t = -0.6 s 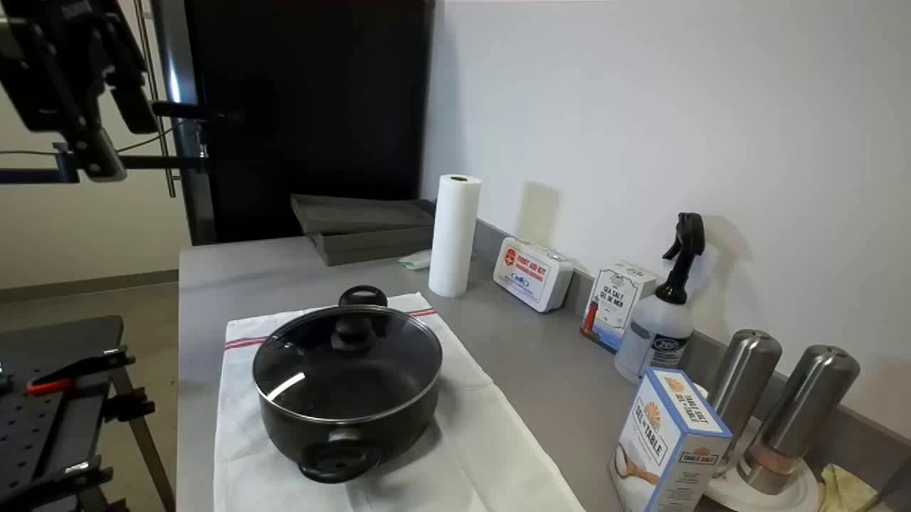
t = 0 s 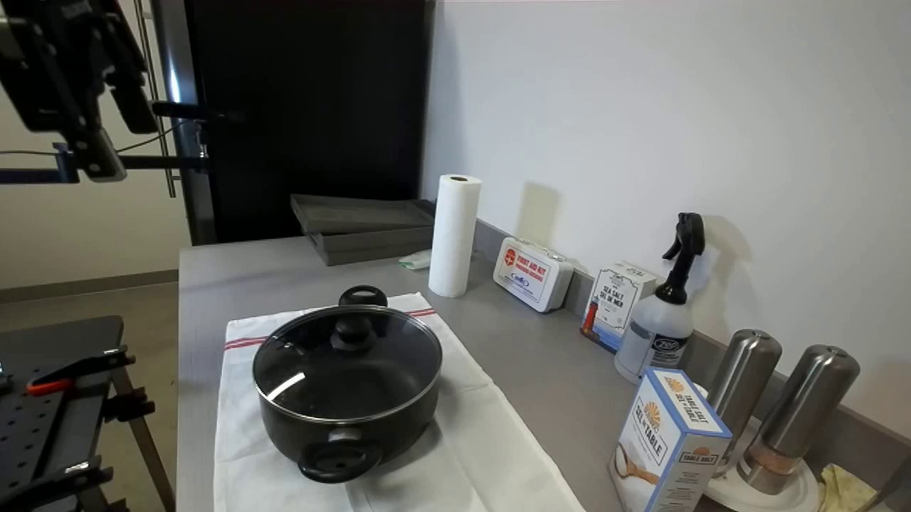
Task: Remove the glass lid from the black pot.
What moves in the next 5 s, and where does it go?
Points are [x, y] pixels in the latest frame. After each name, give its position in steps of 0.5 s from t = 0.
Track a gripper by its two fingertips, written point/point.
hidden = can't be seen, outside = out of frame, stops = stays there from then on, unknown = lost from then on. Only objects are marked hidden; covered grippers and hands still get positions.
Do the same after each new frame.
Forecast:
glass lid with black knob: [347, 361] [347, 361] [347, 361] [347, 361] [347, 361] [347, 361] [347, 361] [347, 361] [348, 361] [353, 351] [354, 324]
gripper: [108, 182]/[145, 138] [145, 205]/[174, 163] [235, 258]/[251, 221] [288, 300]/[297, 266] [321, 322]/[325, 289] [339, 328]/[339, 297] [343, 342]/[340, 310] [351, 350]/[348, 318] [356, 347]/[354, 328] [358, 344]/[356, 326] [364, 306]/[362, 290]

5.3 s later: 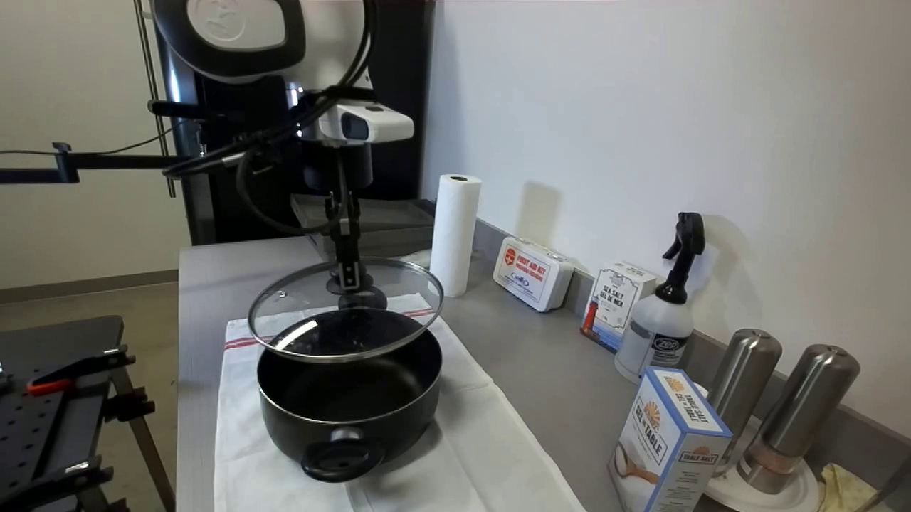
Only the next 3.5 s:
glass lid with black knob: [346, 307] [302, 281] [259, 270] [240, 285] [248, 316] [265, 321] [282, 325] [293, 329]
gripper: [352, 290]/[350, 275] [311, 263]/[307, 253] [272, 253]/[263, 246] [252, 268]/[242, 261] [258, 299]/[248, 292] [286, 307]/[277, 299] [300, 315]/[292, 306] [300, 315]/[295, 305]

